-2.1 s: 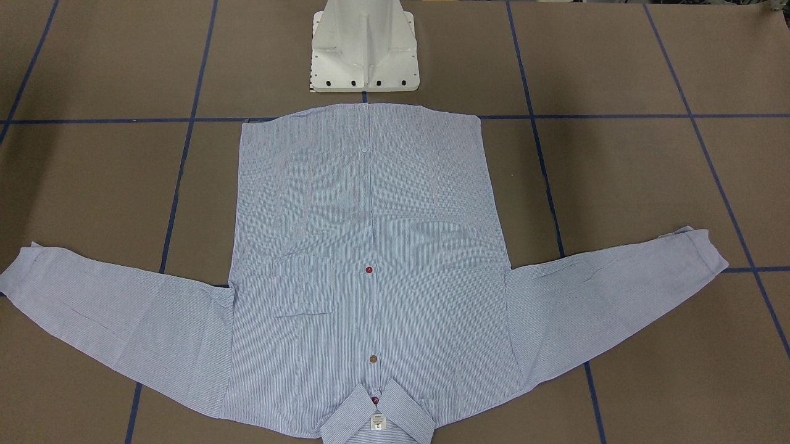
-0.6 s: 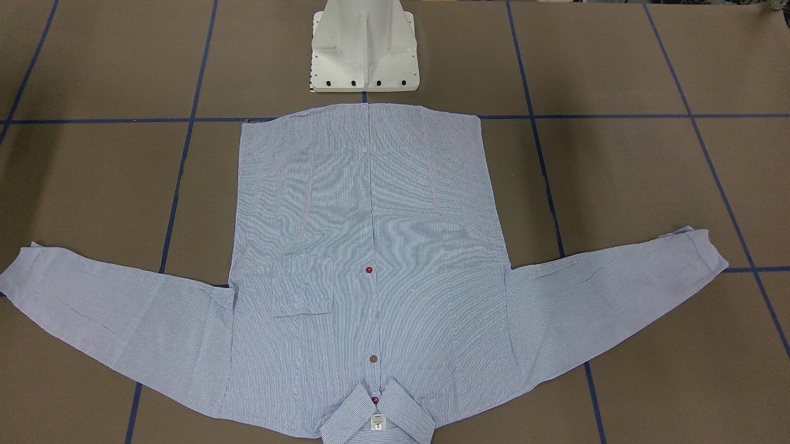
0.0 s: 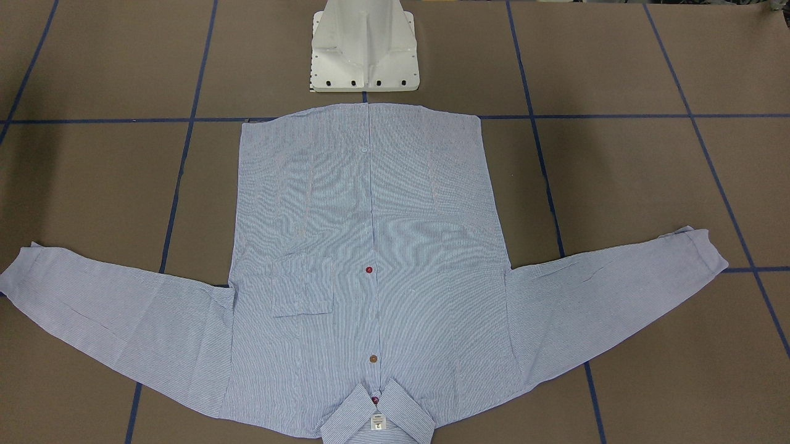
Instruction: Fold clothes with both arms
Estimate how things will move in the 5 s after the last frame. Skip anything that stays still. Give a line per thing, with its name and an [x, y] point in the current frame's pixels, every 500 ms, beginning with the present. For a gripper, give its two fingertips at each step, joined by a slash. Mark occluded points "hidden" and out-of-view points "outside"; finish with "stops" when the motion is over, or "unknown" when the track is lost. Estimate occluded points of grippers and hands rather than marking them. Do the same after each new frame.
robot's right gripper: outside outside outside [19, 245]/outside [42, 253]/outside [47, 252]/[3, 257] [55, 251]/[11, 257] [55, 252]/[16, 257] [52, 252]/[19, 256] [50, 252]/[25, 255] [48, 253]/[35, 255]

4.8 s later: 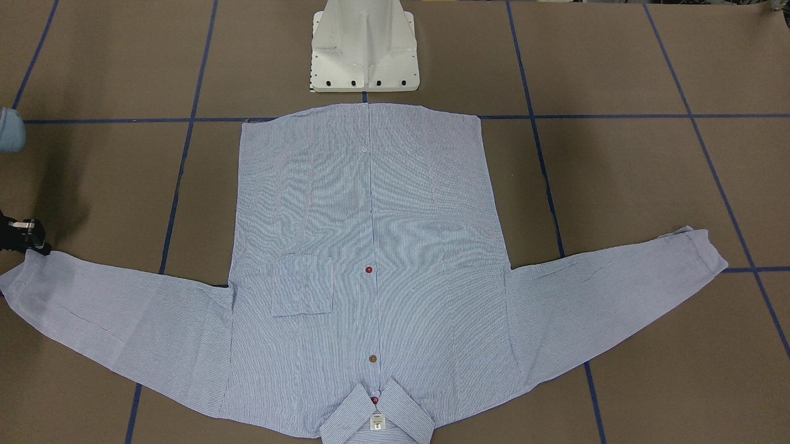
light blue striped shirt: [365, 282] [370, 282] [375, 282] [380, 282] [391, 282] [401, 281] [410, 280] stops
robot's right gripper: [48, 253]/[35, 255] [44, 253]/[41, 254] [54, 249]/[51, 249] [99, 253]/[96, 255] [187, 254]/[184, 256] [270, 260]/[267, 263] [325, 260]/[322, 262] [342, 261]/[339, 263] [367, 276]/[364, 278] [405, 276]/[402, 277] [433, 264]/[421, 271]

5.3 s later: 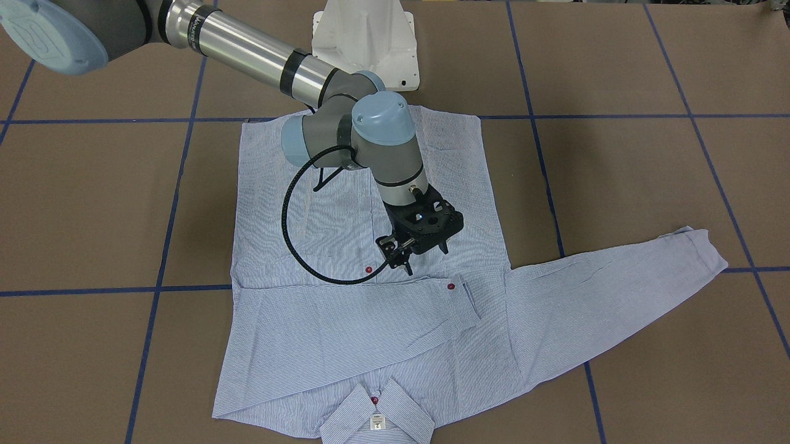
robot's left gripper: outside outside outside/[789, 200] [766, 223]/[728, 229] [732, 227]/[699, 236] [722, 228]/[692, 236] [712, 231]/[685, 237] [704, 234]/[688, 238] [703, 235]/[689, 238] [699, 236]/[690, 239] [692, 238]/[692, 238]
robot's right gripper: [441, 257]/[416, 273] [444, 250]/[404, 273] [418, 237]/[371, 257] [356, 223]/[301, 236] [303, 210]/[245, 220] stops

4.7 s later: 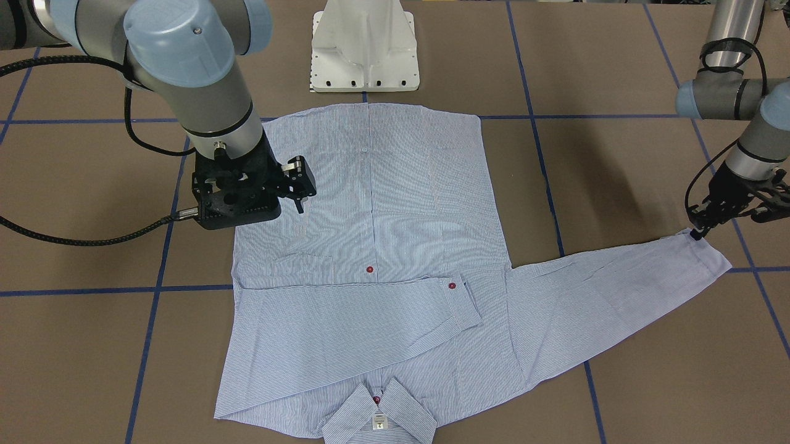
light blue striped shirt: [415, 280] [415, 280] [414, 280] [409, 280] [400, 279] [390, 278] [380, 276] [372, 274] stops
robot's left gripper: [695, 238]/[694, 238] [688, 237]/[687, 238] [672, 239]/[672, 239] [633, 253]/[633, 253] [557, 261]/[556, 261] [477, 271]/[476, 271] [418, 257]/[417, 257] [378, 234]/[377, 234] [368, 227]/[368, 227] [361, 221]/[360, 221] [341, 211]/[340, 211]
robot's right gripper: [299, 209]/[241, 219] [296, 211]/[238, 221] [287, 215]/[228, 225] [276, 219]/[217, 227] [256, 218]/[197, 226] [209, 215]/[151, 219] [187, 221]/[127, 222] [183, 223]/[124, 223] [179, 223]/[120, 223] [175, 225]/[118, 224] [171, 226]/[113, 225]

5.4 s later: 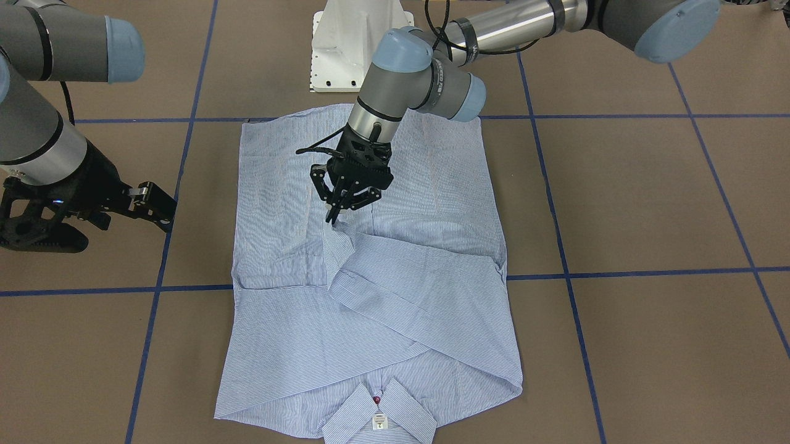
robot's left gripper: [330, 222]/[329, 222] [319, 222]/[319, 221] [317, 221]/[294, 212] [334, 226]/[288, 207] [371, 277]/[325, 264] [410, 344]/[407, 344] [458, 382]/[458, 382] [486, 391]/[486, 391] [512, 389]/[511, 389] [523, 384]/[523, 384] [519, 389]/[519, 389]

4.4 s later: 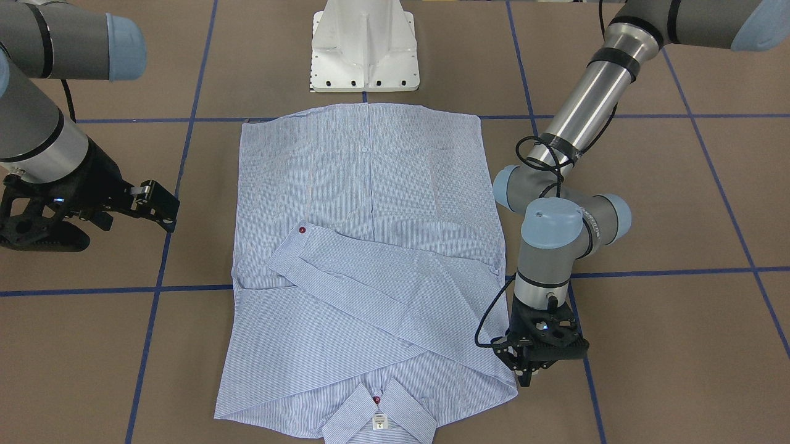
robot's left gripper: [523, 384]/[522, 384] [520, 388]/[520, 388] [506, 387]/[506, 387] [498, 377]/[497, 377] [510, 374]/[509, 374] [513, 375]/[513, 375] [528, 384]/[528, 384] [545, 365]/[527, 362] [566, 297]/[518, 289] [568, 220]/[522, 215] [556, 161]/[514, 154]
robot's right gripper: [171, 227]/[112, 226] [170, 228]/[111, 227] [169, 228]/[110, 227] [169, 228]/[110, 227] [169, 228]/[110, 227] [169, 228]/[110, 227] [169, 228]/[110, 227] [170, 224]/[111, 223] [163, 198]/[104, 200] [159, 163]/[104, 168] [183, 141]/[138, 149]

